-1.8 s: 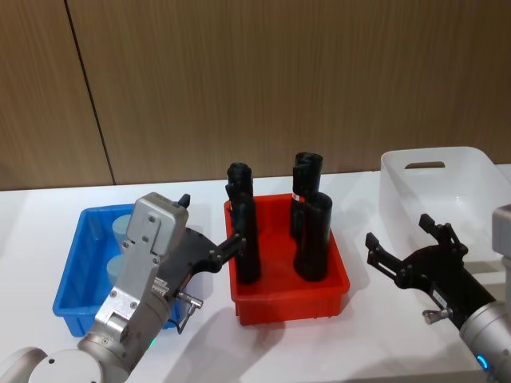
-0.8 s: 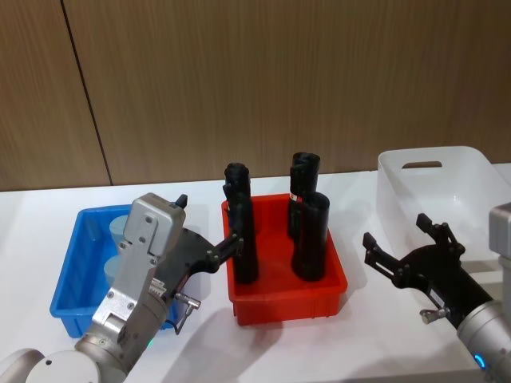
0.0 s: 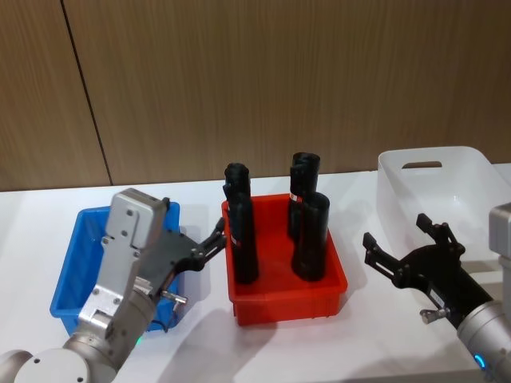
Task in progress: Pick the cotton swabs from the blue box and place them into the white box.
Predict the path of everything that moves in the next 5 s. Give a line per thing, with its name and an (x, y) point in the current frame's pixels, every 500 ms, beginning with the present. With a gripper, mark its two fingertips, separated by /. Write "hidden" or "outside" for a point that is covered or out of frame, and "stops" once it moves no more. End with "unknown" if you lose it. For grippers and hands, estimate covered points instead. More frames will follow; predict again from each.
cotton swab jar with blue lid: hidden hidden (124, 278) (124, 278) (124, 278) (124, 278) (124, 278) (126, 265) (148, 237) (179, 211) (226, 201)
robot's left gripper: (168, 207)/(221, 226) (135, 215)/(186, 228) (108, 226)/(158, 233) (96, 242)/(144, 245) (94, 254)/(141, 257) (99, 261)/(144, 264) (111, 264)/(143, 267) (111, 253)/(141, 257) (129, 217)/(159, 225) (167, 187)/(197, 201) (216, 173)/(244, 191)

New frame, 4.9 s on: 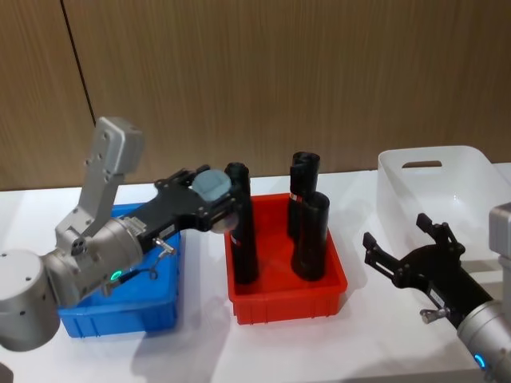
cotton swab jar with blue lid: (216, 201) (263, 200) (287, 197) (297, 195) stops
robot's left gripper: (207, 175)/(235, 192) (258, 172)/(283, 191) (282, 169)/(306, 186) (290, 167)/(314, 184) stops
robot's right gripper: (367, 236)/(418, 217) (367, 236)/(418, 217) (367, 236)/(418, 217) (359, 240)/(409, 220) (328, 253)/(374, 226) (313, 244)/(356, 217) (304, 230)/(346, 204) (292, 224)/(333, 197) (283, 221)/(323, 194) (280, 216)/(316, 193) (282, 210)/(309, 193)

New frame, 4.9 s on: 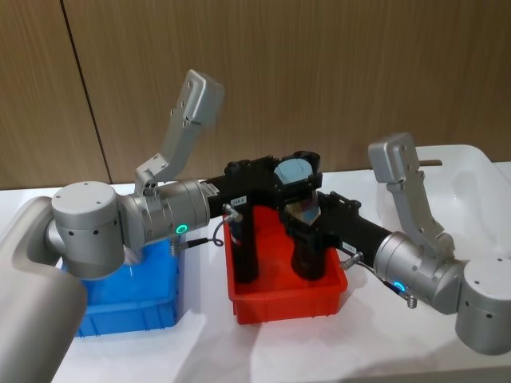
cotton swab jar with blue lid: (298, 193) (299, 188) (302, 188) (324, 190) (373, 180) (417, 173) (439, 190) (444, 240) (449, 246) (452, 248) (454, 249)
robot's right gripper: (282, 211)/(309, 194) (283, 206)/(310, 189) (283, 205)/(310, 189) (303, 208)/(330, 193) (346, 197)/(374, 186) (396, 185)/(426, 178) (424, 193)/(452, 188) (425, 199)/(467, 195) stops

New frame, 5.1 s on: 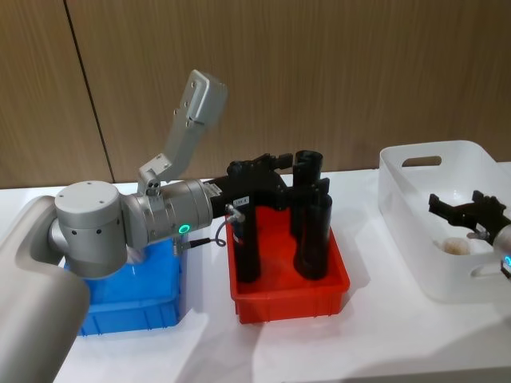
robot's left gripper: (287, 163)/(322, 188) (287, 163)/(322, 188) (287, 163)/(322, 188) (269, 173)/(307, 198) (242, 184)/(283, 210) (216, 194)/(262, 219) (191, 202)/(242, 226) (184, 204)/(236, 227) stops
robot's right gripper: (430, 196)/(471, 193) (437, 182)/(481, 178) (442, 175)/(488, 171) (429, 186)/(476, 179) (405, 204)/(454, 193) (381, 225)/(431, 208) (367, 236)/(419, 217) (367, 236)/(419, 217) (364, 234)/(415, 214) (349, 227)/(395, 205) (332, 218)/(373, 195)

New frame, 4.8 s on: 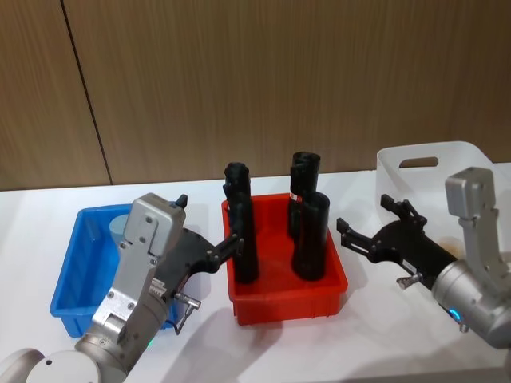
black garbage bag roll: (311, 236) (311, 236) (311, 236) (311, 236) (311, 236) (311, 236) (311, 236) (311, 236) (311, 236) (312, 235) (314, 215)
robot's right gripper: (340, 221)/(383, 198) (319, 215)/(356, 191) (302, 212)/(334, 189) (298, 208)/(328, 187) (303, 199)/(333, 179) (306, 198)/(336, 179) (305, 202)/(335, 182) (303, 205)/(332, 185) (299, 207)/(326, 188) (301, 204)/(316, 193) (304, 186)/(315, 178)

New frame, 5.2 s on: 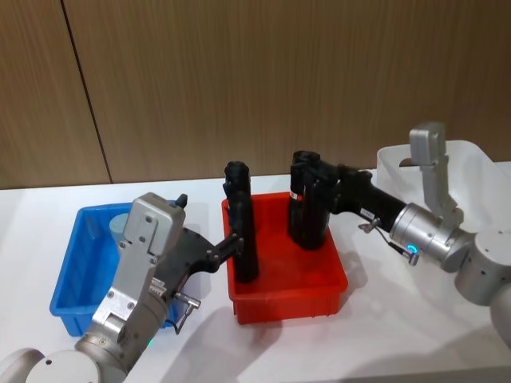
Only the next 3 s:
cotton swab jar with blue lid: hidden (453, 249) (453, 249) (453, 249) (453, 249) (449, 249) (442, 250)
black garbage bag roll: (315, 206) (337, 177) (379, 155) (434, 147) (477, 163) (484, 202) (490, 223)
robot's right gripper: (308, 172)/(320, 163) (329, 140)/(343, 133) (369, 117)/(385, 111) (429, 106)/(447, 101) (473, 118)/(491, 114) (481, 130)/(509, 126) (476, 133)/outside

